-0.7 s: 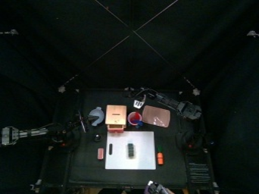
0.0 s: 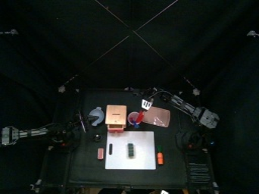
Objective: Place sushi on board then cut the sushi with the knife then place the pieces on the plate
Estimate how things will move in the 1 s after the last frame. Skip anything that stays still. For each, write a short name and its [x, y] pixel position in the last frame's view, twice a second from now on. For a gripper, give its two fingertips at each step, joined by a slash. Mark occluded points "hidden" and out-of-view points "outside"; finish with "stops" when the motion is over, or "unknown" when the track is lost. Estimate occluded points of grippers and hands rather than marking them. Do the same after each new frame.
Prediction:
red plastic knife: [140, 117] [138, 114] [135, 127]
left gripper: [99, 117]/[99, 118] [99, 117]/[99, 118] [103, 121]/[103, 122]
right gripper: [141, 111]/[142, 112] [144, 109]/[145, 111] [143, 124]/[143, 126]

